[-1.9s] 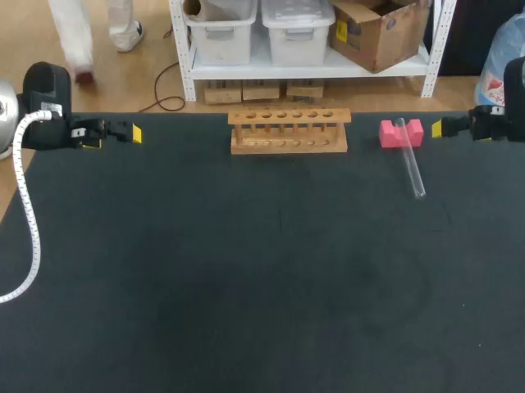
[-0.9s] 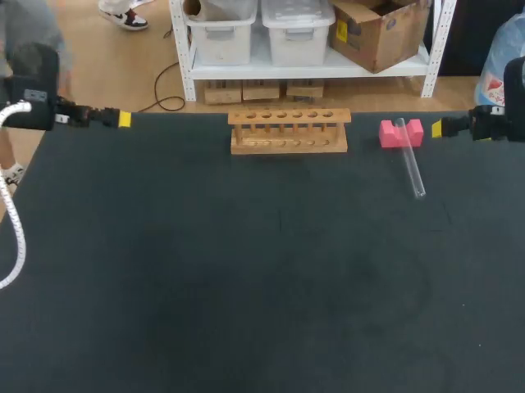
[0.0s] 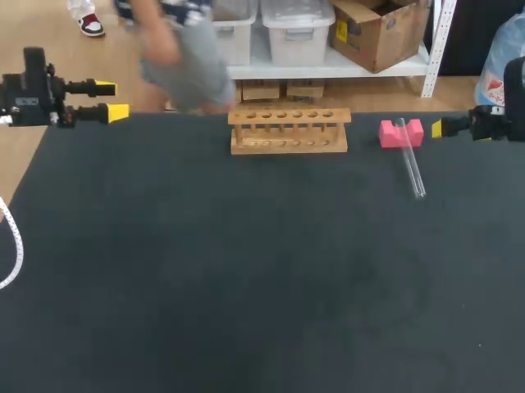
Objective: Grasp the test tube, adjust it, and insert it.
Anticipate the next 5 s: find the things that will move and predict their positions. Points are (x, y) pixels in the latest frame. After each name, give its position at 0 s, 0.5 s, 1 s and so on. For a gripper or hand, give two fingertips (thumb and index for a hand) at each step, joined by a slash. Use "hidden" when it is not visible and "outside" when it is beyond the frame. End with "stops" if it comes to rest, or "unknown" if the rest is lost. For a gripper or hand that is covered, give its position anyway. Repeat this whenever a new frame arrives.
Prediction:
robot's left gripper: (116, 90)/(126, 109) (142, 95)/(148, 114) (151, 96)/(154, 114) stops
robot's right gripper: (435, 132)/(474, 134) (435, 132)/(474, 134) (435, 132)/(474, 134) (435, 132)/(474, 134) (435, 132)/(474, 134) (437, 129)/(476, 128) (417, 134)/(459, 130) (402, 144)/(447, 141) (391, 149)/(437, 143) (385, 153)/(430, 151) (391, 159)/(435, 156)

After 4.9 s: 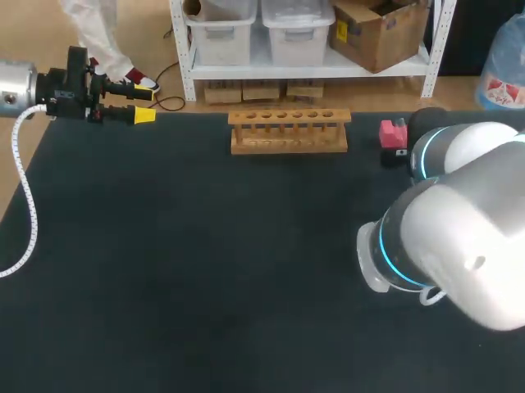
clear glass test tube: (411, 158) (411, 158) (412, 158) (413, 156) (411, 148) (398, 135) (364, 133) (330, 130) (323, 129) stops
robot's right gripper: (390, 158)/(435, 156) (398, 162)/(429, 159) (403, 163)/(421, 161) (408, 162)/(417, 161) (412, 154)/(421, 153) (390, 135)/(400, 135) (345, 130)/(355, 130) (322, 134)/(332, 134) (314, 139)/(324, 139) (317, 141)/(326, 141) (320, 136)/(329, 136)

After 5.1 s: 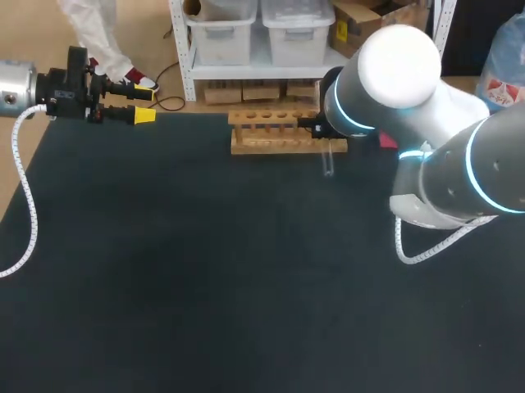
clear glass test tube: (324, 128) (324, 125) (325, 121) (330, 110) (336, 106) (338, 107) (339, 107) (339, 108) (338, 109) (337, 111) (336, 112)
human hand: outside outside outside outside outside outside (19, 10)/(18, 16) (195, 38)/(193, 55) (327, 75)/(332, 92) (325, 70)/(325, 90) (271, 23)/(275, 60)
robot's right gripper: (320, 135)/(330, 135) (319, 134)/(329, 134) (318, 131)/(327, 131) (325, 121)/(335, 121) (332, 115)/(342, 115) stops

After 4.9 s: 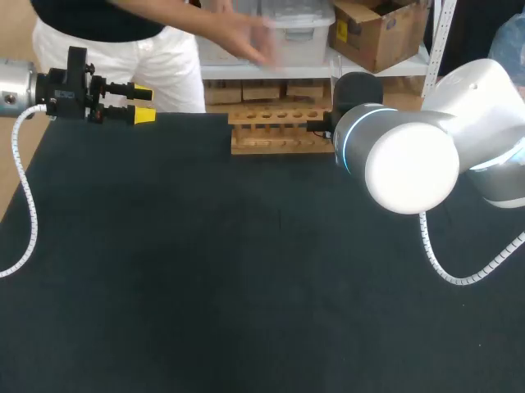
clear glass test tube: (338, 111) (327, 119) (316, 128) (313, 125) (312, 125) (311, 126) (311, 123) (312, 126) (311, 129) (313, 124) (321, 116)
human hand: (271, 23)/(275, 60) outside outside outside (12, 2)/(6, 9) outside outside outside outside outside outside
robot's right gripper: (334, 116)/(344, 116) (326, 126)/(337, 126) (312, 132)/(322, 132) (309, 129)/(319, 129) (308, 131)/(317, 131) (308, 134)/(317, 134) (307, 129)/(316, 129) (308, 133)/(317, 133) (307, 138)/(316, 137) (310, 127)/(319, 127) (316, 115)/(326, 115)

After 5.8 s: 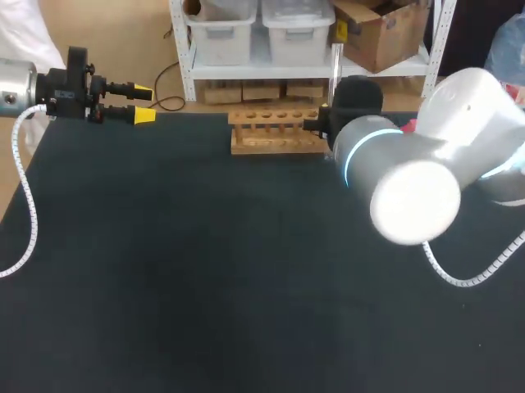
clear glass test tube: (333, 102) (333, 102) (335, 95) (334, 80) (328, 72) (323, 71) (321, 72) (321, 74) (319, 77) (318, 82) (317, 86)
robot's right gripper: (327, 109)/(338, 109) (328, 110)/(339, 111) (331, 102)/(341, 103) (330, 78)/(341, 79) (321, 69)/(331, 70) (318, 67)/(329, 68) (316, 69)/(327, 70) (315, 71)/(326, 71) (314, 74)/(324, 75) (313, 81)/(322, 82) (312, 86)/(321, 87)

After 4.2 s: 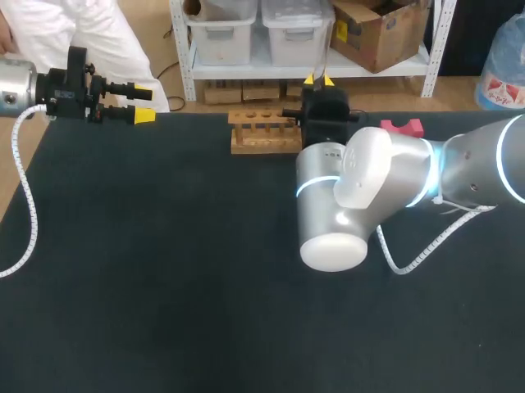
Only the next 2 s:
clear glass test tube: (318, 79) (317, 84) (317, 88) stops
robot's right gripper: (313, 77)/(323, 78) (312, 84)/(322, 85) (311, 88)/(321, 89) (310, 92)/(321, 93) (307, 90)/(326, 91)

